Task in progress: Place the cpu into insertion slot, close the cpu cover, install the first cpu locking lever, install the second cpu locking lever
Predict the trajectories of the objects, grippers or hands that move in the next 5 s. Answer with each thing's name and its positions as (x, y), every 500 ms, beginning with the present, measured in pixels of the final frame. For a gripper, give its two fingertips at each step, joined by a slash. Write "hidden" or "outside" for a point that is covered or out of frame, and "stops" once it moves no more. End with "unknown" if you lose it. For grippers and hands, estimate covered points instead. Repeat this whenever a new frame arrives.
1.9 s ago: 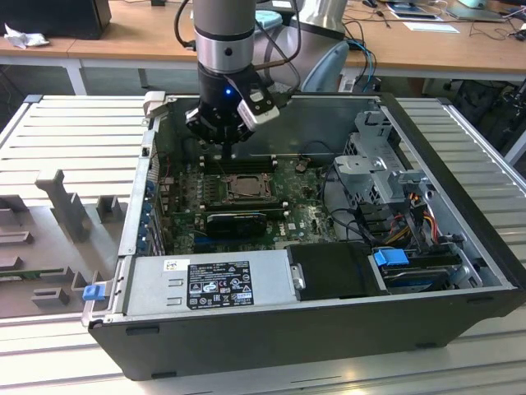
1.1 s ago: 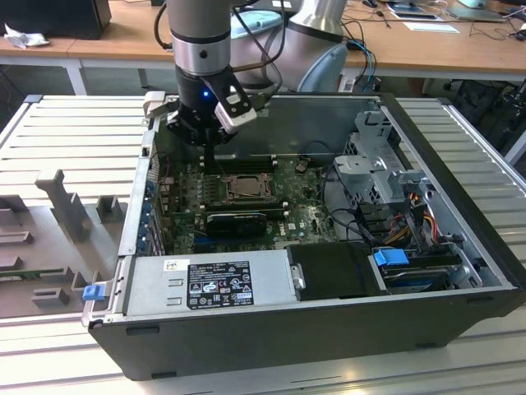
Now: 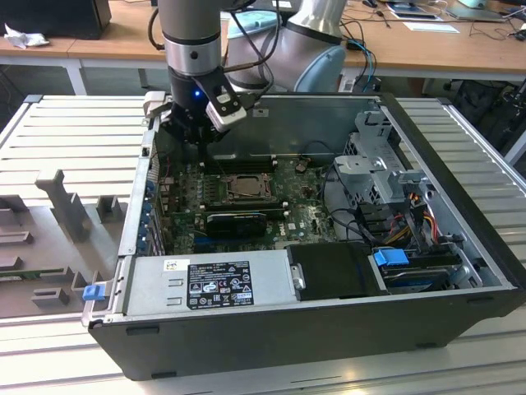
first metal cpu locking lever: (219, 167) (221, 166) (225, 166) (229, 166) (234, 166) (239, 166) stops
gripper: (203, 159)/(203, 159) (208, 157)/(207, 157) (218, 157)/(218, 157) (233, 157)/(232, 157) (243, 157)/(242, 157) (243, 158)/(243, 158) (243, 161)/(243, 161) stops

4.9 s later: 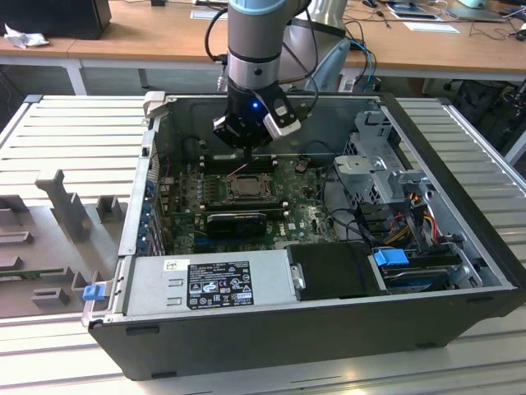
gripper: (245, 161)/(244, 161) (251, 164)/(250, 164) (253, 165)/(252, 165) (253, 165)/(253, 165) (253, 166)/(253, 166) (254, 167)/(253, 167) (254, 169)/(254, 169) stops

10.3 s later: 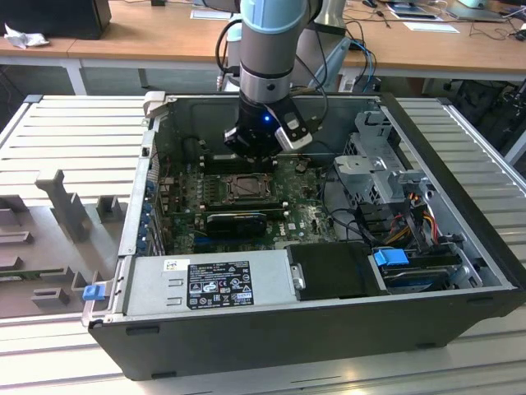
gripper: (256, 170)/(256, 170) (257, 172)/(257, 172) (257, 172)/(257, 172) (257, 174)/(257, 174) (258, 175)/(257, 175) (258, 174)/(257, 174) (258, 175)/(258, 175) (259, 178)/(258, 178) stops

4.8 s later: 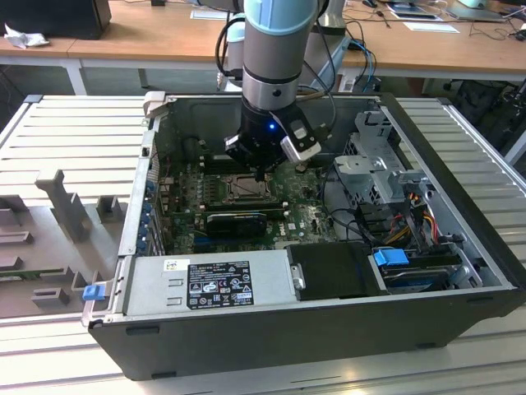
gripper: (259, 179)/(259, 179) (260, 183)/(259, 183) (260, 188)/(260, 188) (261, 189)/(260, 189) (260, 190)/(260, 190) (257, 192)/(257, 192) (245, 194)/(245, 194) (244, 196)/(244, 196) (243, 196)/(242, 196) (242, 196)/(242, 196) (239, 197)/(238, 197)

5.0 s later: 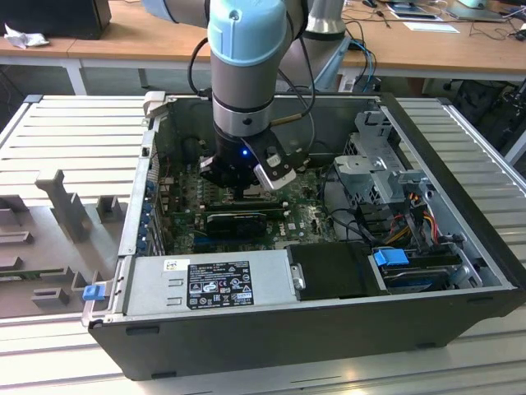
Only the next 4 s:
gripper: (239, 197)/(238, 197) (235, 198)/(235, 198) (229, 200)/(229, 200) (227, 200)/(227, 200) (226, 201)/(226, 201) (226, 200)/(226, 200) (225, 196)/(225, 196) (225, 193)/(225, 193) (225, 188)/(225, 188)

